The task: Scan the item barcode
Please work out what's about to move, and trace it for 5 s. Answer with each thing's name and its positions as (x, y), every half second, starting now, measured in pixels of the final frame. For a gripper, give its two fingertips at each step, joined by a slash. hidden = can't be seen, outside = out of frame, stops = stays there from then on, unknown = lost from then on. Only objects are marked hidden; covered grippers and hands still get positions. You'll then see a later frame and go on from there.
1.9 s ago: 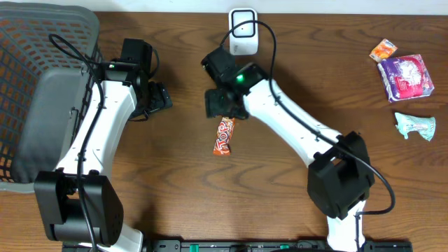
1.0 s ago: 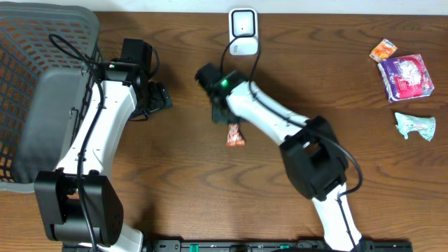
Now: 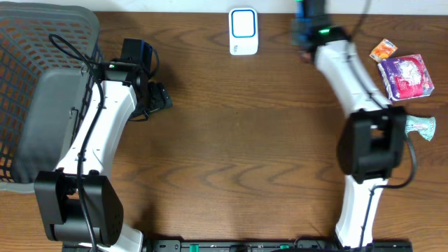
red candy bar: (305, 41) (338, 55) (371, 69) stops
robot's right gripper: (317, 31)/(317, 31) (349, 44)/(387, 47) (346, 47)/(393, 60) (341, 135)/(388, 145) (341, 137)/(388, 147) (360, 137)/(407, 153) (350, 142)/(391, 151) (337, 137)/(375, 141) (330, 141)/(368, 144) stops

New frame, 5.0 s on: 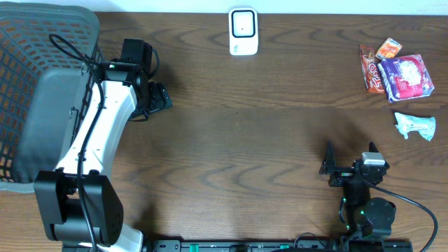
robot's left gripper: (127, 116)/(160, 104) (123, 115)/(157, 104) (120, 113)/(155, 101) (121, 133)/(157, 127) (126, 144)/(162, 145) (121, 142)/(158, 144) stops

